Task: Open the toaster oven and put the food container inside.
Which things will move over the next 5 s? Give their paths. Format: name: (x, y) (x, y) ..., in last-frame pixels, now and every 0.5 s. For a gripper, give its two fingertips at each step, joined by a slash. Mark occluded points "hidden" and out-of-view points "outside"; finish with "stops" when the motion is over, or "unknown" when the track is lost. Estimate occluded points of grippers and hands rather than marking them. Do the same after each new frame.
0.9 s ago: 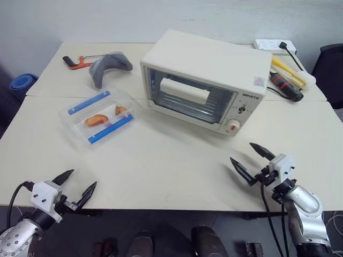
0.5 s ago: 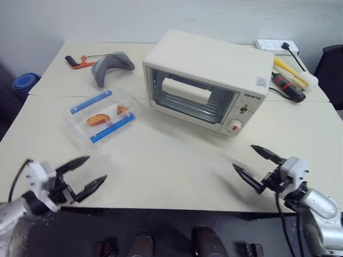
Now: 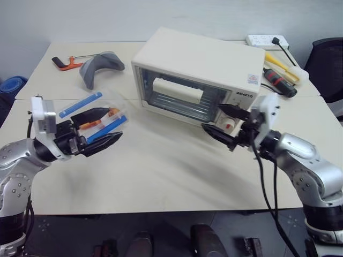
glass toaster oven door with white handle: (182, 97) (183, 95) (177, 103) (174, 113) (177, 126) (179, 137) (179, 138) (180, 138) (175, 140) stops
clear food container with blue clips: (92, 119) (92, 117) (91, 118) (91, 118) (97, 116) (102, 115) (103, 115) (105, 116) (97, 118) stops
left gripper: (110, 110)/(123, 133) (115, 119)/(129, 140) (110, 85)/(116, 93) (121, 84)/(124, 87) (134, 110)/(136, 113) (145, 130)/(146, 132) (99, 128)/(100, 130) (52, 126)/(53, 128) (64, 122)/(65, 125) (60, 115)/(61, 119) (51, 108)/(53, 113)
right gripper: (218, 105)/(202, 125) (196, 95)/(175, 116) (186, 111)/(174, 139) (196, 125)/(185, 154) (233, 140)/(217, 167) (262, 150)/(241, 174) (241, 139)/(224, 166) (221, 129)/(207, 159) (216, 129)/(201, 159) (217, 128)/(202, 157) (223, 132)/(207, 159)

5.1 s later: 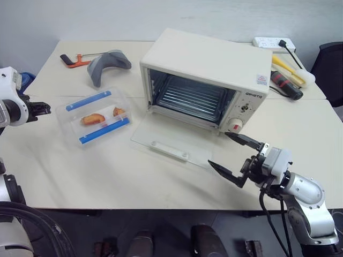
clear food container with blue clips: (95, 117) (96, 117) (85, 117) (117, 104) (171, 121) (178, 122) (183, 123) (192, 98) (192, 90) stops
left gripper: (50, 107)/(51, 112) (73, 122)/(74, 125) (62, 122)/(63, 124) (88, 96)/(88, 99) (144, 108)/(144, 111) (153, 116)/(153, 119) (147, 141)/(147, 143) (167, 120)/(168, 122) (168, 103)/(169, 105) (155, 112)/(157, 120) (142, 123)/(145, 142)
right gripper: (225, 133)/(208, 160) (221, 135)/(206, 164) (220, 133)/(205, 162) (235, 133)/(217, 159) (247, 134)/(225, 158) (232, 140)/(215, 158) (191, 153)/(187, 158) (190, 116)/(189, 118) (190, 107)/(188, 109) (194, 120)/(193, 123) (202, 136)/(201, 138)

